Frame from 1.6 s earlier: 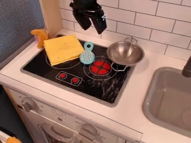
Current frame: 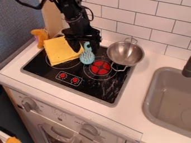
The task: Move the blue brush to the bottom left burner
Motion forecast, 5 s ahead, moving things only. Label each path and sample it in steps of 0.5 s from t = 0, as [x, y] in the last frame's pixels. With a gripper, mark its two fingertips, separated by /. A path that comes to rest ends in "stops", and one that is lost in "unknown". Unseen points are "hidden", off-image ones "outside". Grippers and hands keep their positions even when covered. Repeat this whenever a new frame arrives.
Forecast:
light blue brush: [87, 54] [87, 54] [89, 53] [89, 52] [86, 48] [78, 43] [58, 51] [46, 59] [43, 65] stops
black robot gripper: [77, 52]/[95, 52] [79, 61]/[96, 62] [84, 62]/[96, 62] [84, 61]/[96, 62] [81, 57]/[94, 58] [73, 55]/[89, 53] [56, 65]/[73, 60] [45, 73]/[60, 67] [42, 78]/[57, 72] [41, 79]/[59, 72] [40, 74]/[59, 65]

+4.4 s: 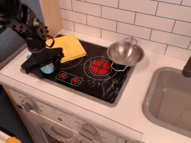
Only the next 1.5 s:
black robot gripper: [41, 79]/[58, 72] [41, 77]/[60, 68] [36, 64]/[57, 55] [31, 51]/[54, 43]

